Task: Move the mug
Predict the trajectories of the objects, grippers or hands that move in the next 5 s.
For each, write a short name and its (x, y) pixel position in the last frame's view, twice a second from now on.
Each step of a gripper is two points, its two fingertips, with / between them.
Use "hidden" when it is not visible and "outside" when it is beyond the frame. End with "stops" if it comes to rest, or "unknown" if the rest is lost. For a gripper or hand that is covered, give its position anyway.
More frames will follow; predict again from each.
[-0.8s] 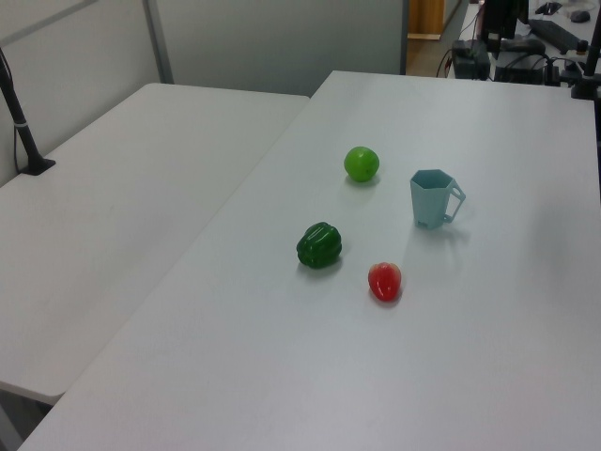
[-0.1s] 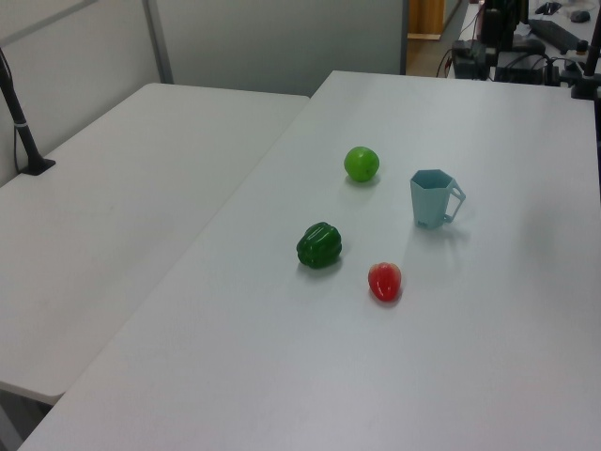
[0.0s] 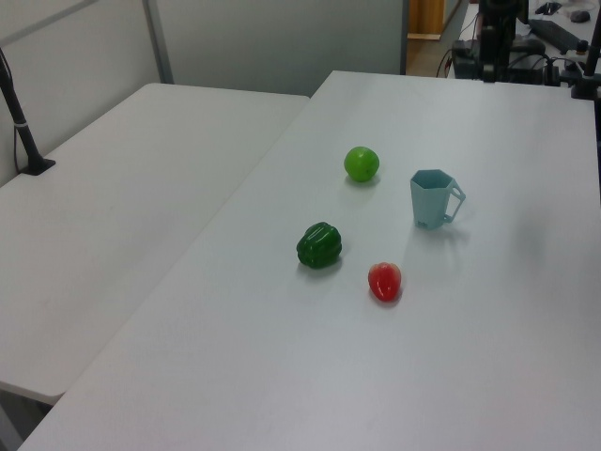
light blue hexagonal mug: (434, 197) (434, 197) (434, 197) (434, 197) (434, 197) (434, 197) (431, 197) (426, 196) (421, 186) (417, 177) (424, 188)
gripper: (503, 70)/(490, 85) (493, 113)/(483, 130) (478, 156)/(466, 175) (472, 179)/(460, 198) (468, 187)/(458, 204) (465, 197)/(454, 213) (459, 203)/(452, 214) (458, 207)/(454, 212) (453, 198)/(449, 203) (449, 182)/(445, 188) (459, 195)/(457, 201)

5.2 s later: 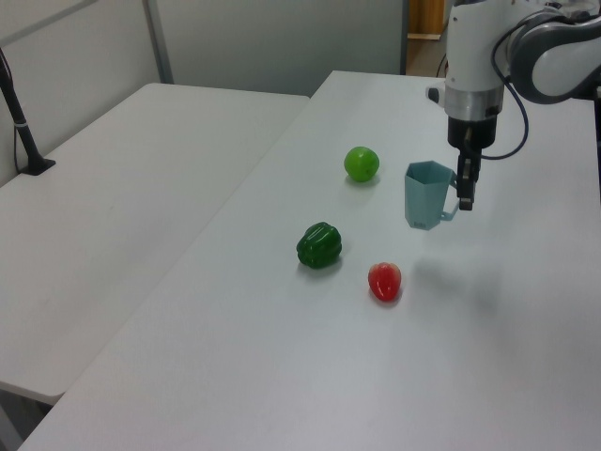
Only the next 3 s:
light blue hexagonal mug: (429, 195) (429, 234) (429, 252) (431, 259) stops
gripper: (466, 203)/(464, 209) (467, 241)/(466, 248) (466, 257)/(465, 265) (468, 264)/(467, 272) (467, 251)/(464, 275) (476, 177)/(469, 205) (471, 87)/(454, 105)

